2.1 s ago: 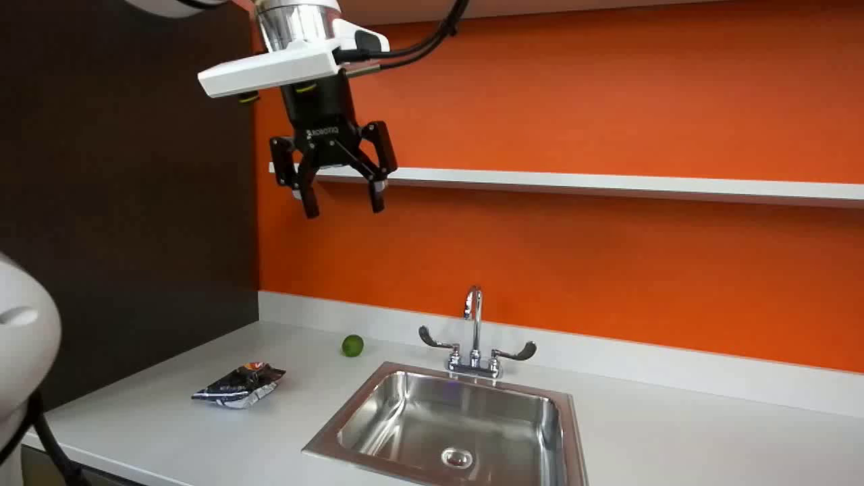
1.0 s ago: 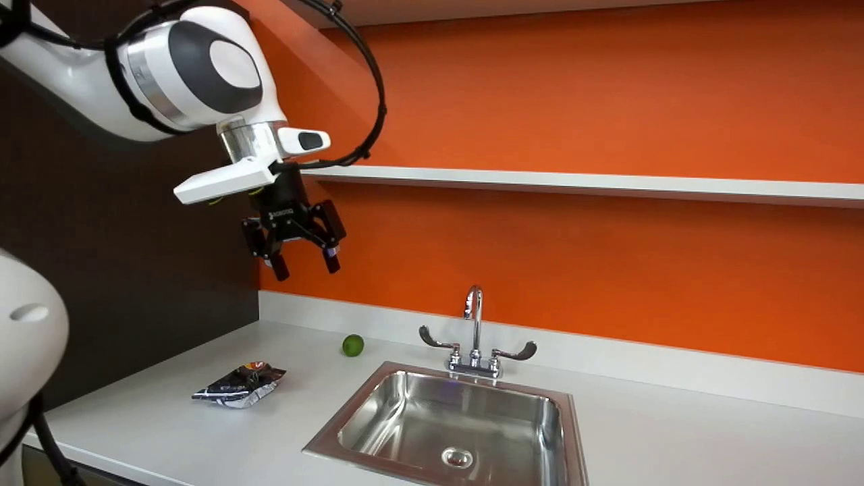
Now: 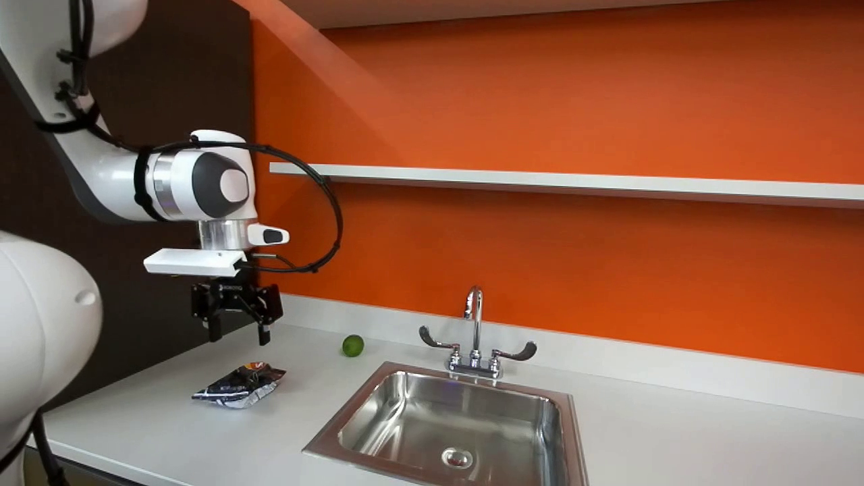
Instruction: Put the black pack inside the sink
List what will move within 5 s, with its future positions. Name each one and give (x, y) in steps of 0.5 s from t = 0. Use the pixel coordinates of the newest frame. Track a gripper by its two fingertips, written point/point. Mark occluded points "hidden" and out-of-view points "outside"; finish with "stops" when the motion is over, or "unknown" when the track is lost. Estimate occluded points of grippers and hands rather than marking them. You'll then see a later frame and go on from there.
black snack pack: (240, 385) (240, 385) (240, 385) (240, 385) (240, 385) (240, 385) (249, 387) (257, 386) (273, 364) (313, 350) (360, 346)
gripper: (266, 341)/(219, 339) (258, 349)/(213, 347) (261, 355)/(219, 356) (262, 367)/(223, 368) (274, 368)/(238, 368) (270, 375)/(234, 376) (264, 380)/(244, 380) (259, 380)/(259, 380) (272, 361)/(272, 361) (305, 331)/(304, 331) (363, 339)/(362, 339)

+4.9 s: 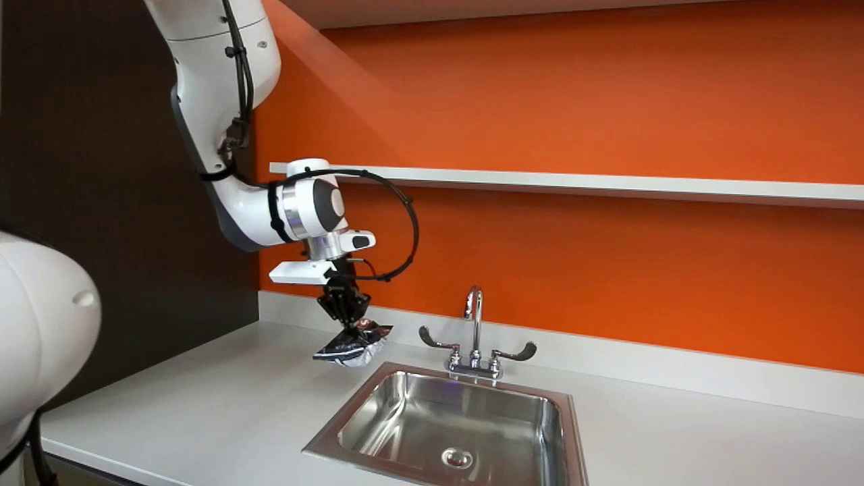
black snack pack: (354, 343) (398, 368) (413, 404) (411, 437) (419, 453) (426, 457) stops
gripper: (355, 337)/(354, 337) (400, 357)/(399, 357) (415, 394)/(414, 394) (409, 428)/(409, 428) (409, 449)/(409, 449) (414, 451)/(413, 451) (429, 446)/(406, 438) (441, 427)/(404, 416) (422, 404)/(384, 396) (399, 401)/(355, 395) (374, 396)/(323, 393)

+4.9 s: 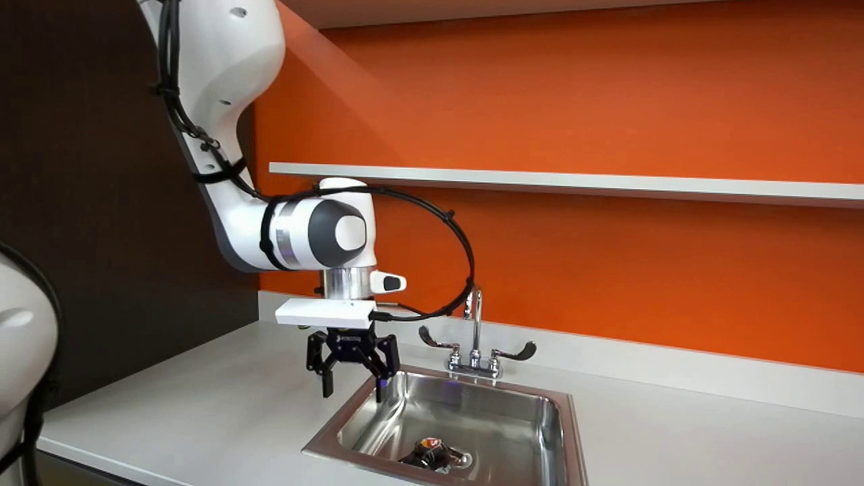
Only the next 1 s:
gripper: (381, 399)/(331, 396) (360, 385)/(306, 383) (357, 377)/(302, 375)

